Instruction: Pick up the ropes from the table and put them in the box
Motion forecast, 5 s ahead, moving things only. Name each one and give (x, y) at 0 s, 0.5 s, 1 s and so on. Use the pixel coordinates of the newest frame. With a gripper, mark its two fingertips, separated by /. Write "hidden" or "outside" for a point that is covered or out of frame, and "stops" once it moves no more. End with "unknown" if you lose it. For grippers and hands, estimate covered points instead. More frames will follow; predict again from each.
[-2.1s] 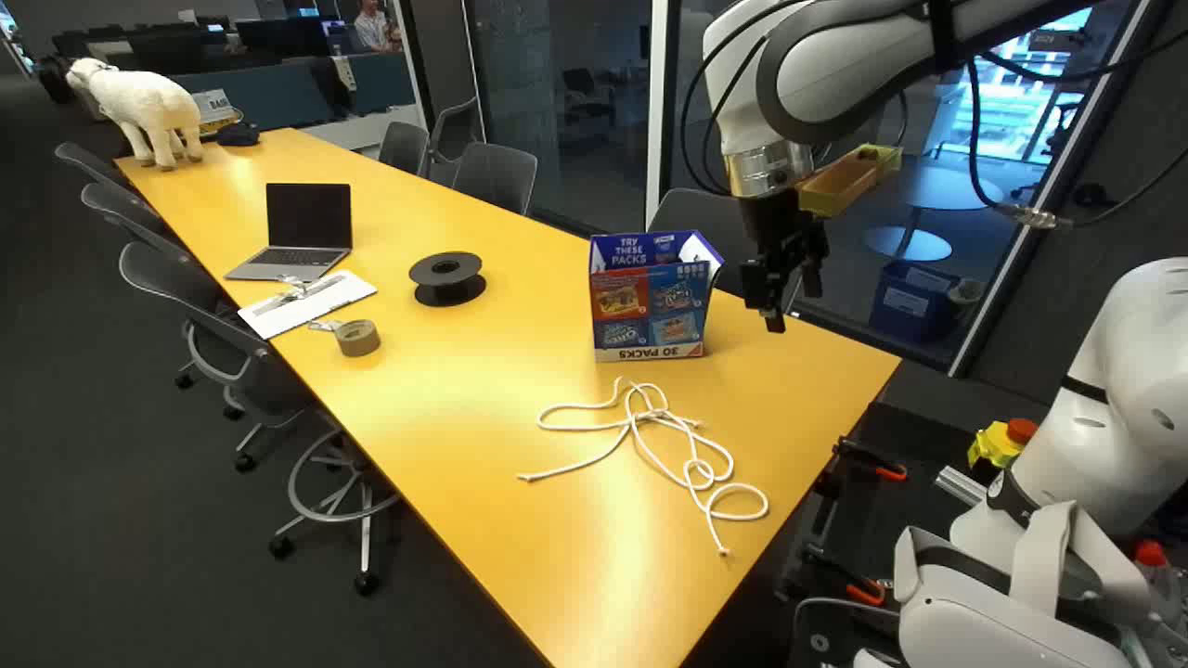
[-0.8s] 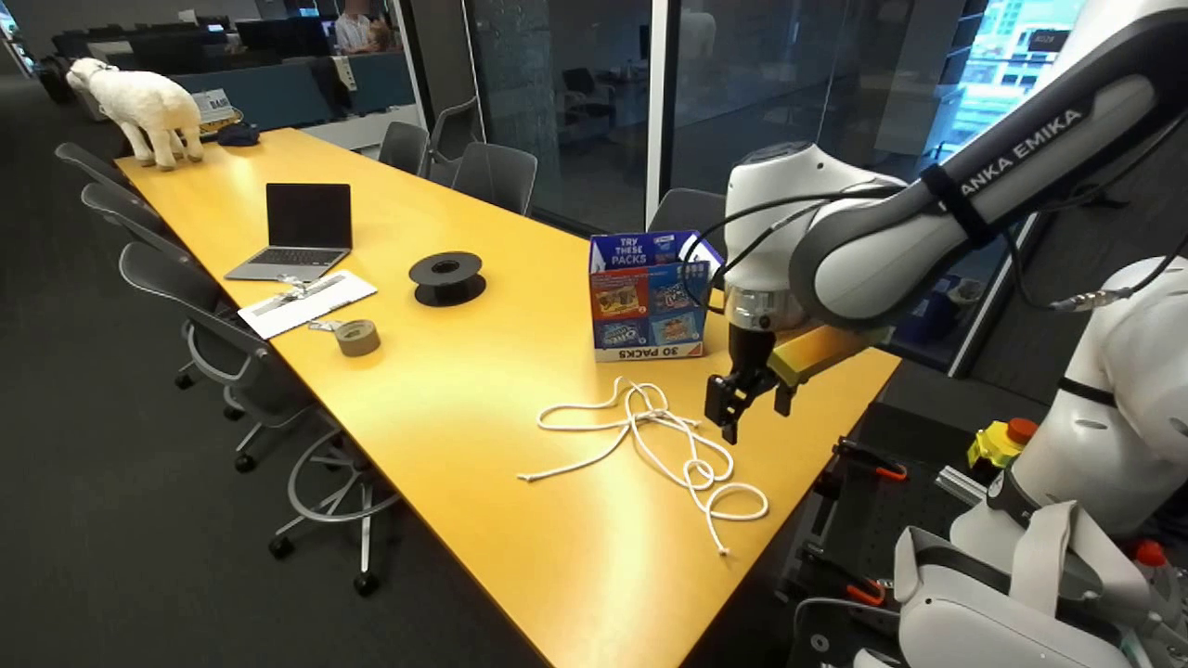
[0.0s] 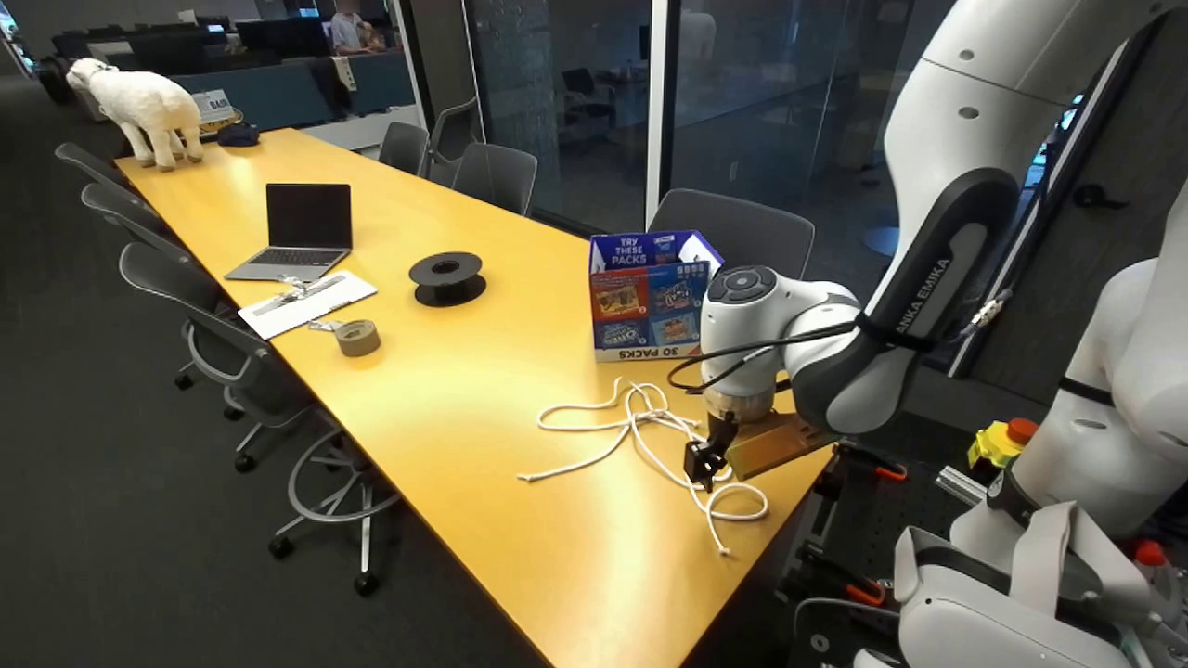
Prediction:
knotted white rope: (702, 473) (702, 473) (702, 473) (702, 473) (702, 473) (701, 473) (700, 473) (699, 471) (673, 458) (635, 426) (602, 365)
gripper: (758, 465)/(708, 487) (733, 461)/(685, 477) (720, 470)/(673, 485) (711, 464)/(664, 478) (707, 464)/(661, 477) (707, 465)/(662, 478) (691, 472)/(671, 477) (681, 473)/(678, 473) (650, 458)/(646, 458) (603, 393)/(600, 392) (575, 290)/(572, 289)

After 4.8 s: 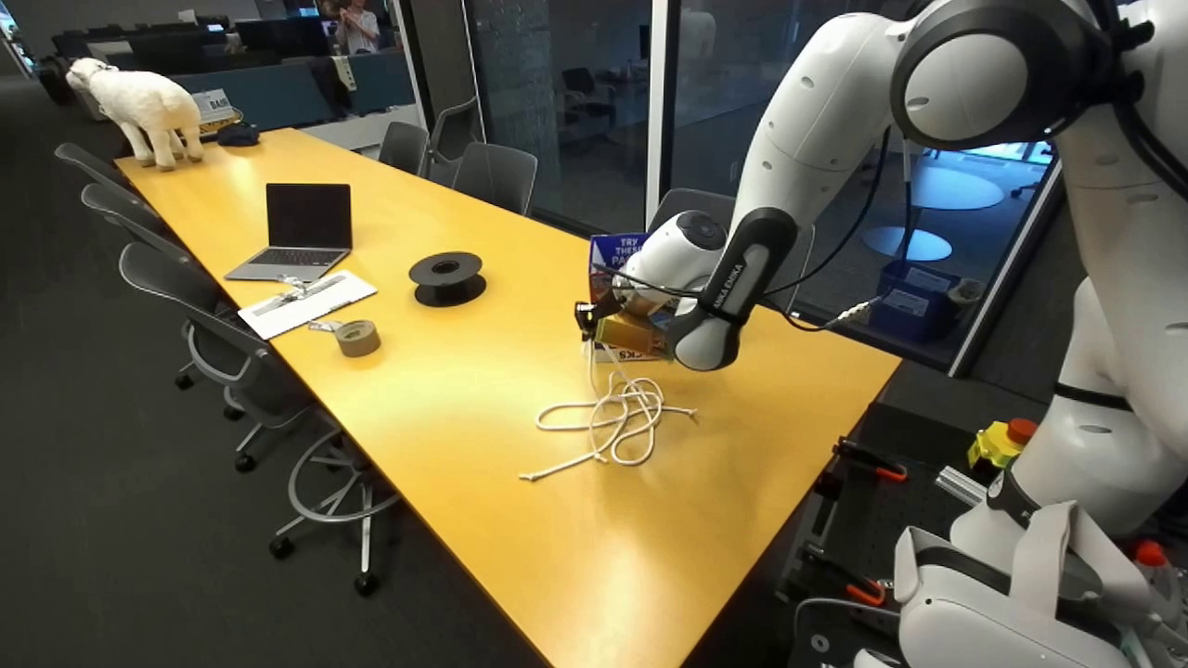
knotted white rope: (616, 401) (580, 312) (572, 238) (570, 183) (601, 148) (624, 114) (632, 98) (693, 109) (681, 122) (668, 136) (655, 153)
plain white rope: (601, 421) (588, 402) stops
gripper: (587, 338)/(584, 337) (561, 219)/(558, 218) (554, 120)/(550, 119) (559, 46)/(556, 45) outside outside outside outside outside outside outside

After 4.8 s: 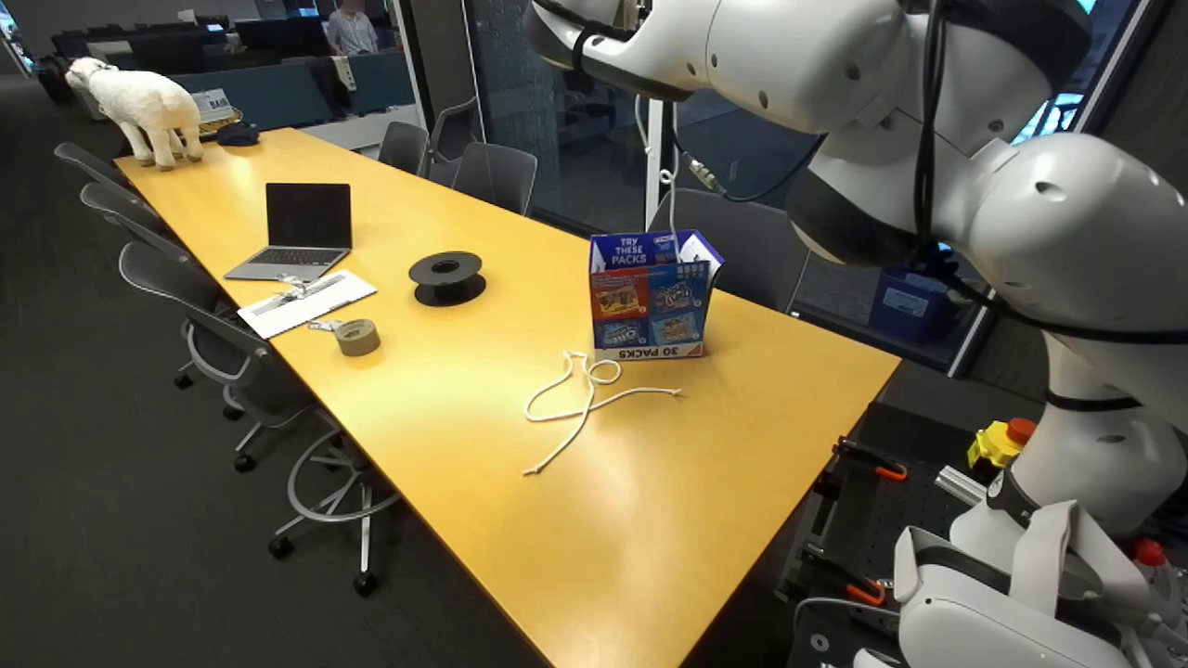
knotted white rope: (661, 145) (647, 166) (633, 186) (638, 209) (644, 231) (650, 249) (651, 269) (650, 281) (649, 293) (648, 304) hidden
gripper: outside (630, 19)/(627, 19) (634, 81)/(632, 81) (639, 130)/(637, 130) (651, 186)/(649, 186) (661, 201)/(659, 200) (658, 229)/(655, 229) (656, 270)/(654, 270) (651, 263)/(648, 262) (648, 261)/(625, 250) (613, 249)/(568, 234)

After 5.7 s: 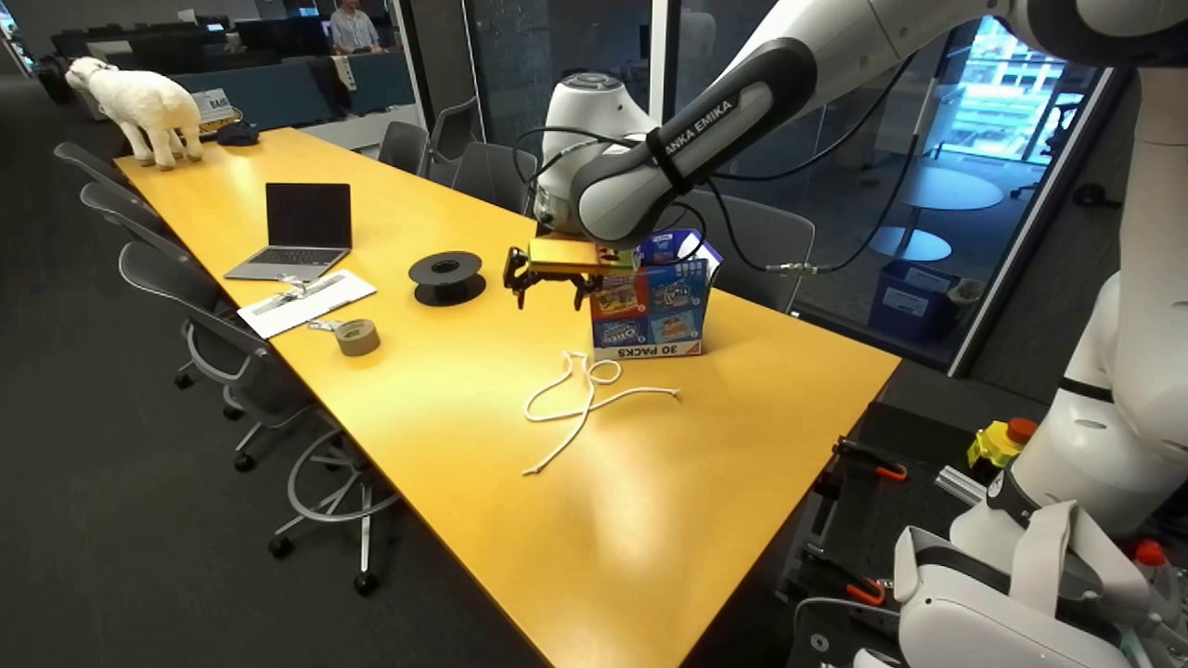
gripper: (575, 305)/(523, 305) (587, 343)/(541, 353) (599, 360)/(557, 371) (601, 369)/(560, 377) (597, 373)/(556, 377) (596, 367)/(556, 371) (599, 369)/(559, 372) (598, 370)/(558, 373) (597, 371)/(557, 373) (598, 373)/(559, 376) (588, 373)/(571, 375)

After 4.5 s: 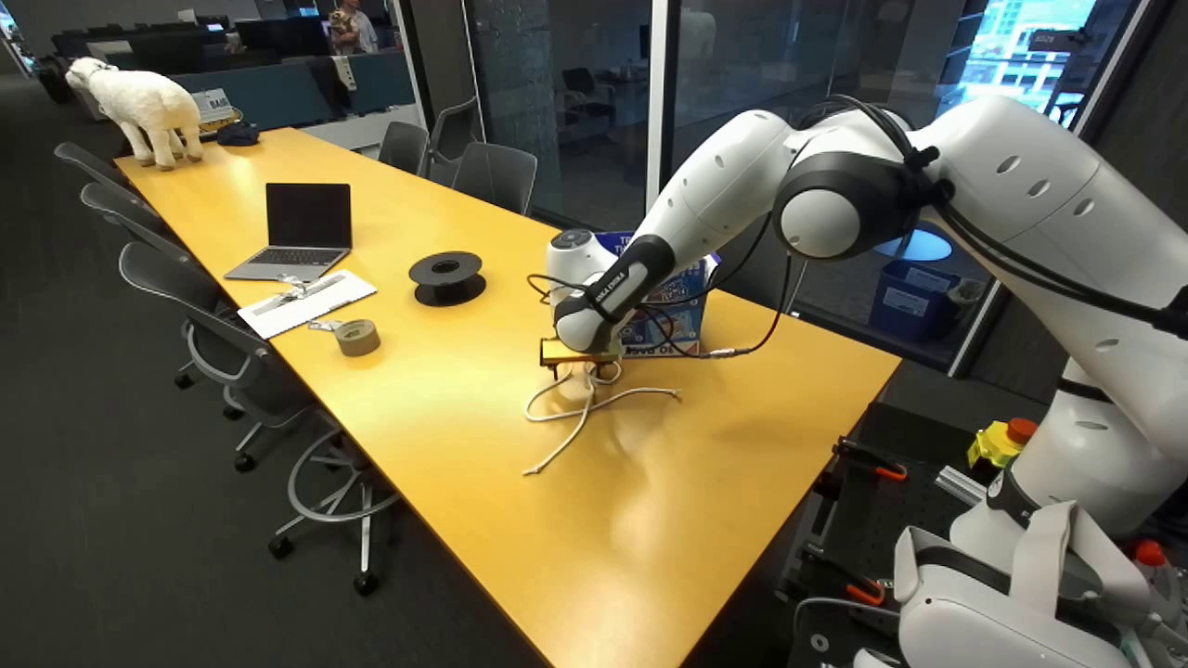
plain white rope: (583, 399) (581, 401) (579, 402) (565, 401) (550, 363) (541, 289) (578, 193) (595, 170) (596, 159) (608, 144) (622, 128)
gripper: (598, 373)/(559, 375) (588, 373)/(570, 375) (580, 375)/(578, 375) (552, 363)/(549, 363) (526, 305)/(523, 303) (525, 211)/(522, 208) (589, 105)/(586, 103) (607, 79)/(604, 77) (613, 53)/(610, 50) (635, 6)/(632, 3) outside

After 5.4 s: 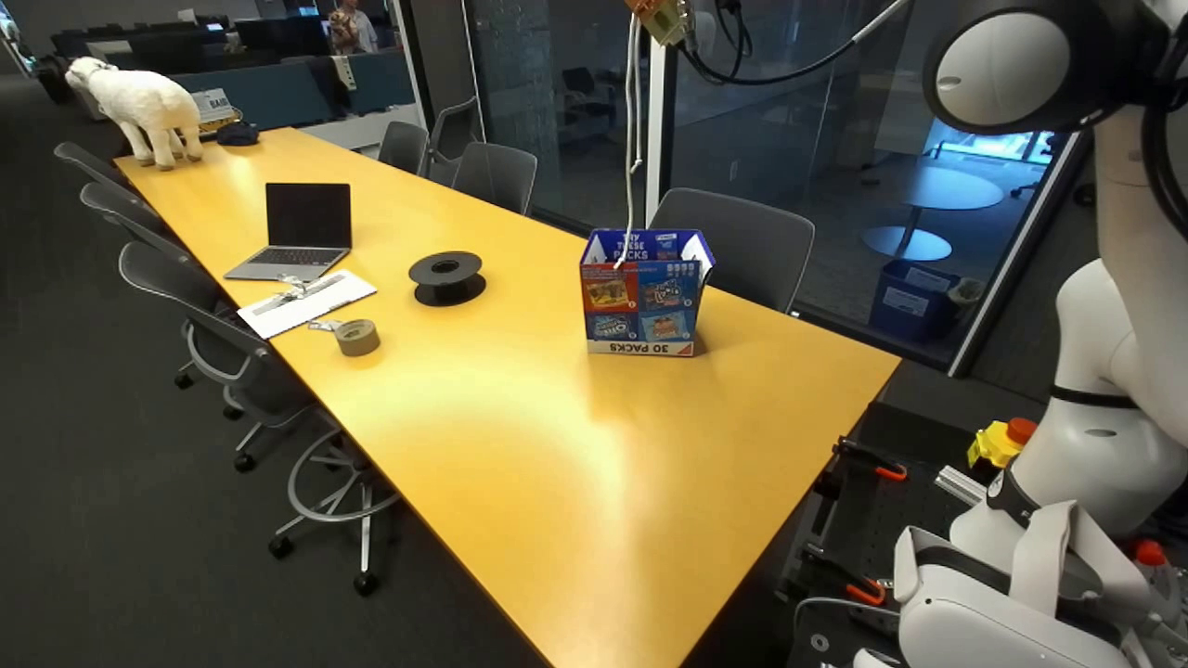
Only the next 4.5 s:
plain white rope: (633, 115) (644, 111) (652, 112) (656, 114) (660, 117) (667, 116) (669, 118) (669, 126) (673, 141) (674, 140)
gripper: outside outside outside outside outside outside (688, 30)/(686, 27) (683, 58)/(681, 56) (683, 86)/(681, 84) (684, 89)/(681, 87)

